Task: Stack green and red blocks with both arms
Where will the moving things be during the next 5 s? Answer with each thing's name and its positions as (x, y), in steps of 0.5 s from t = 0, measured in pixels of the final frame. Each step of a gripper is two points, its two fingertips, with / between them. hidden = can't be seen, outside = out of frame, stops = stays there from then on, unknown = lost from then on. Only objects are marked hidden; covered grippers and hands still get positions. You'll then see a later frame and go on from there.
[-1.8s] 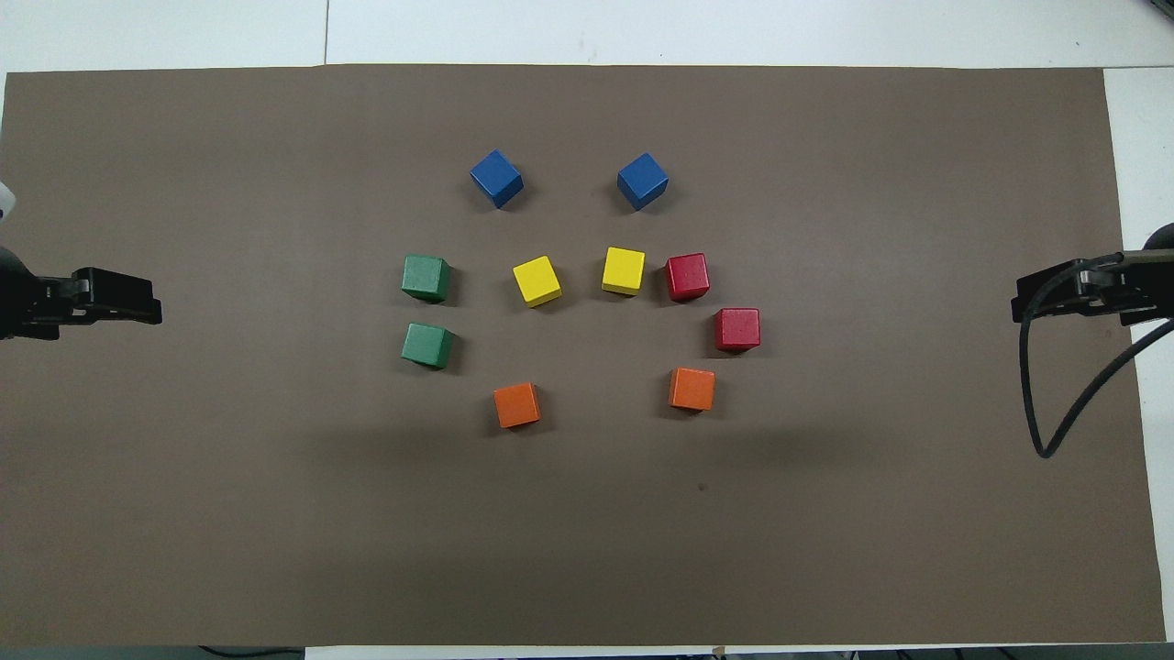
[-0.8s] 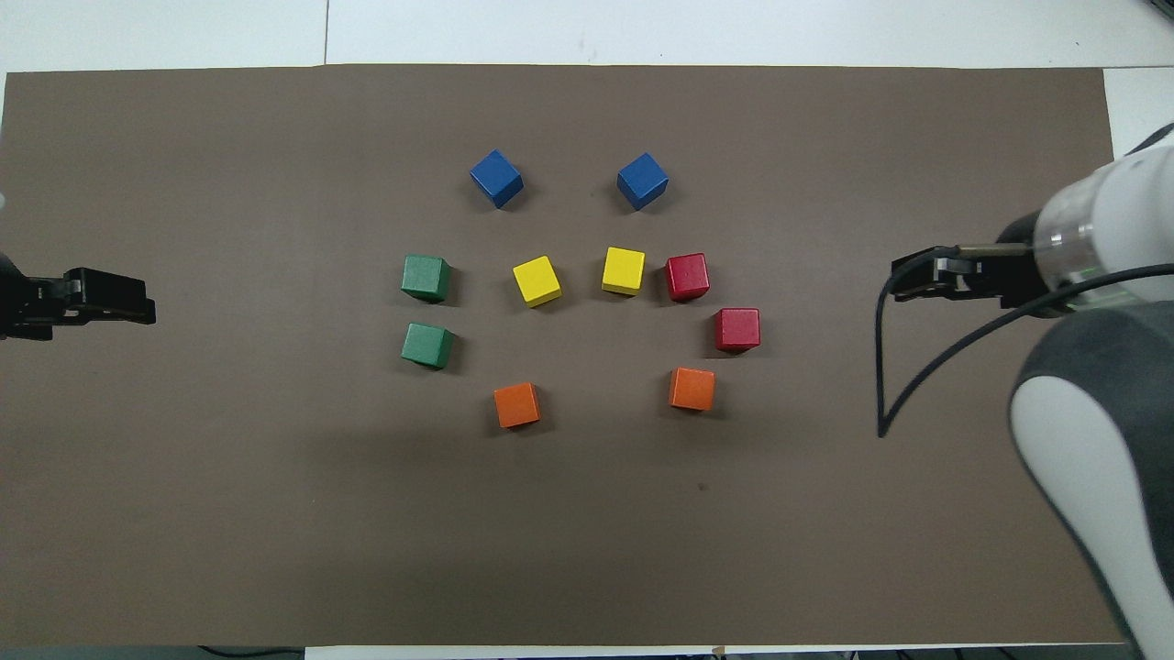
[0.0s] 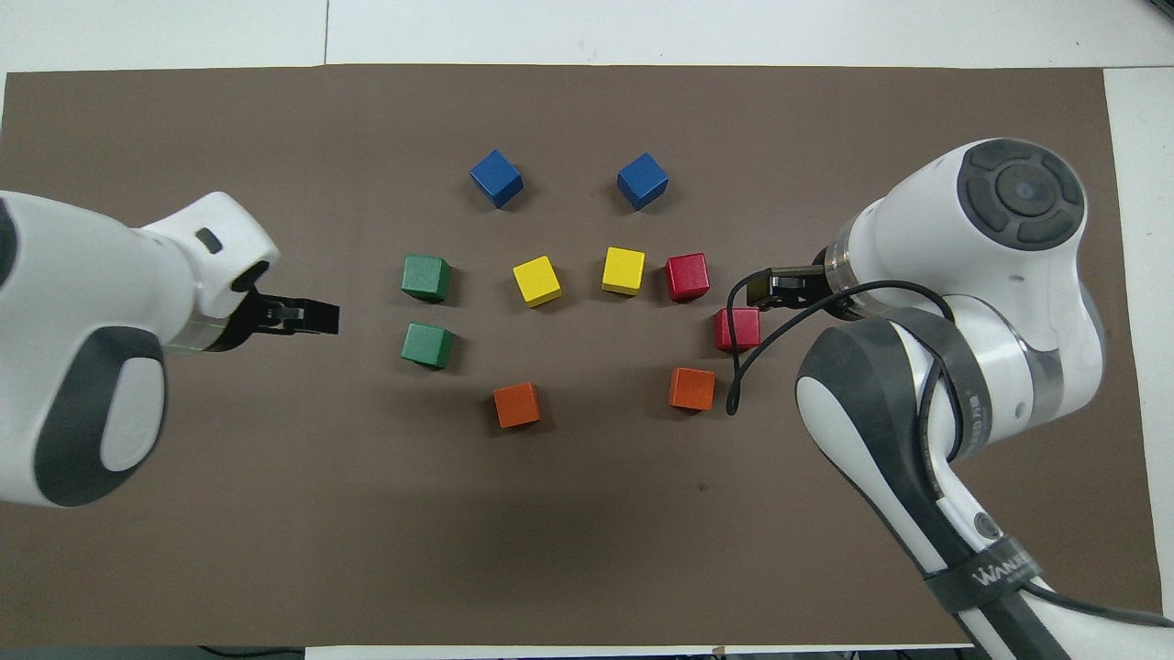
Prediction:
green block: (427, 345) (427, 345) (427, 345) (427, 345) (427, 345) (427, 345) (429, 345) (415, 343) (335, 329) (191, 347) (123, 375)
red block: (737, 328) (737, 328) (737, 328) (737, 328) (737, 328) (738, 329) (745, 323) (783, 297) (877, 256) (871, 264) (873, 269)
robot's left gripper: (324, 320)/(243, 317) (412, 347)/(343, 333) (429, 349)/(362, 333) (437, 342)/(373, 327) (463, 343)/(402, 327) (462, 346)/(402, 331) (456, 349)/(407, 337) (448, 347)/(413, 338) (362, 328)/(321, 323) (219, 342)/(175, 340) (138, 377)/(98, 373)
robot's right gripper: (844, 303)/(766, 301) (821, 298)/(749, 296) (799, 299)/(729, 299) (792, 301)/(724, 302) (773, 307)/(712, 307) (769, 321)/(709, 322) (770, 334)/(713, 335) (800, 289)/(760, 290) (900, 257)/(860, 260) (889, 267)/(851, 268) (896, 269)/(859, 271)

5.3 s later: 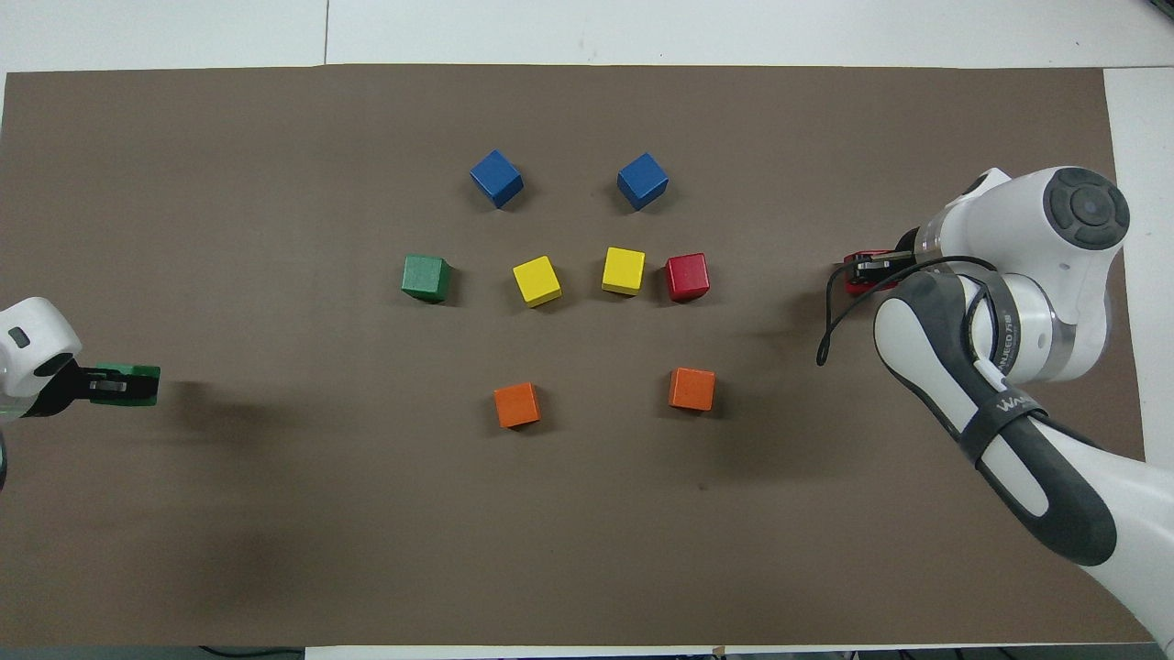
green block: (125, 385) (147, 381) (161, 383) stops
red block: (686, 277) (686, 277) (686, 277) (686, 277) (686, 277) (686, 277) (686, 277) (686, 277) (686, 277) (692, 274) (773, 228)
robot's left gripper: (147, 384)/(108, 382) (166, 380)/(128, 377) (173, 380)/(136, 377) (177, 381)/(140, 379) (168, 369)/(103, 364) (210, 289)/(135, 282) (365, 272)/(295, 258) (430, 278)/(366, 265) (440, 279)/(379, 266) (449, 280)/(388, 267) (453, 277)/(392, 265)
robot's right gripper: (892, 274)/(855, 275) (892, 279)/(855, 280) (914, 274)/(850, 277) (914, 231)/(835, 228) (770, 236)/(696, 230) (730, 237)/(660, 234) (717, 262)/(651, 261) (720, 270)/(655, 270) (717, 271)/(654, 272) (708, 273)/(672, 274) (803, 229)/(761, 233)

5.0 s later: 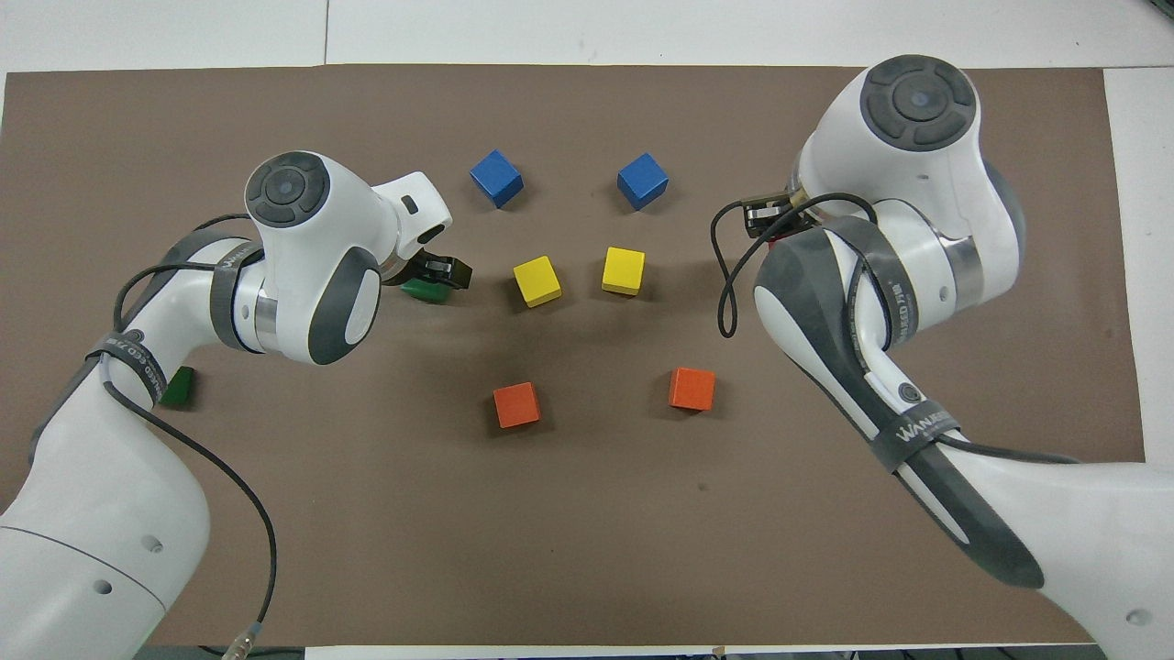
green block: (426, 279) (424, 283) (317, 268) (168, 302) (102, 346) (113, 370) (127, 377) stops
red block: (781, 224) (864, 238) (890, 249) (890, 262) stops
robot's left gripper: (454, 278)/(393, 266) (445, 283)/(410, 276) (360, 265)/(320, 262) (182, 301)/(138, 296) (107, 353)/(67, 347) (134, 373)/(95, 367) (148, 381)/(109, 376) (149, 379)/(110, 373) (158, 381)/(91, 369) (112, 353)/(40, 341) (52, 327)/outside
robot's right gripper: (813, 228)/(771, 232) (879, 239)/(837, 245) (909, 247)/(869, 253) (907, 262)/(867, 267) (918, 264)/(879, 267) (916, 264)/(877, 267) (910, 264)/(872, 267) (908, 263)/(870, 266) (907, 265)/(869, 268) (907, 265)/(869, 268) (917, 267)/(861, 271)

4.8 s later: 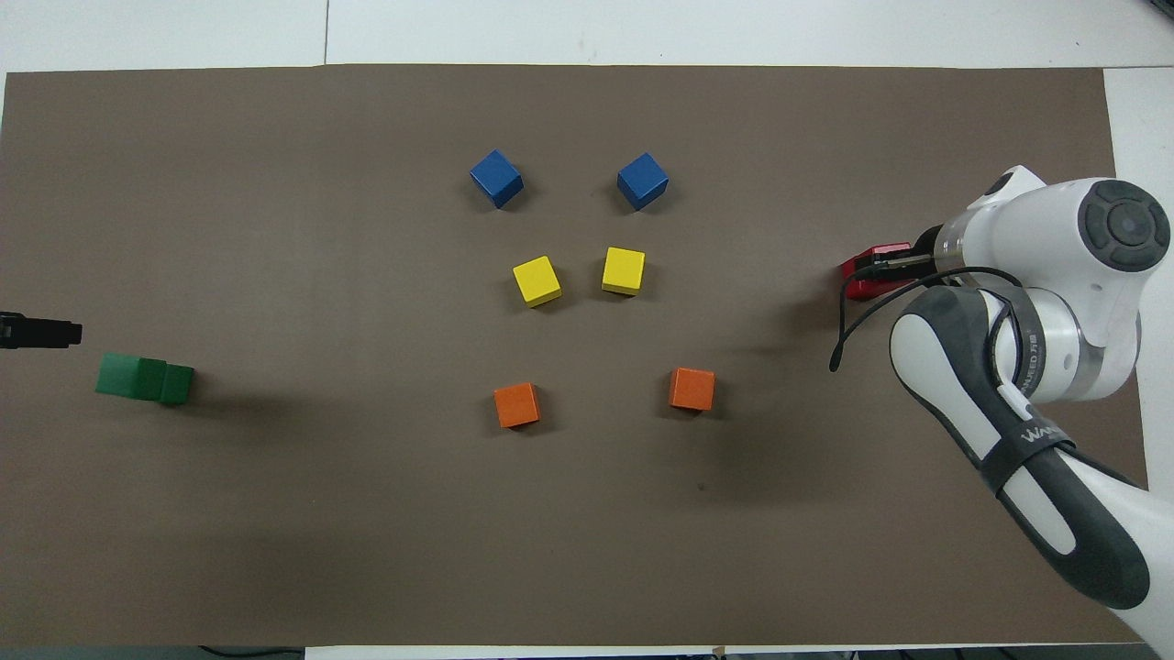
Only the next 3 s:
robot's left gripper: (70, 333)/outside (35, 318)/outside (59, 325)/outside (64, 311)/outside (67, 305)/outside stops
robot's right gripper: (913, 266)/(865, 270) (925, 266)/(858, 271) (927, 263)/(860, 268) (953, 260)/(880, 266) (1051, 284)/(960, 292) (1158, 284)/(1051, 290) (1168, 281)/(1063, 283)

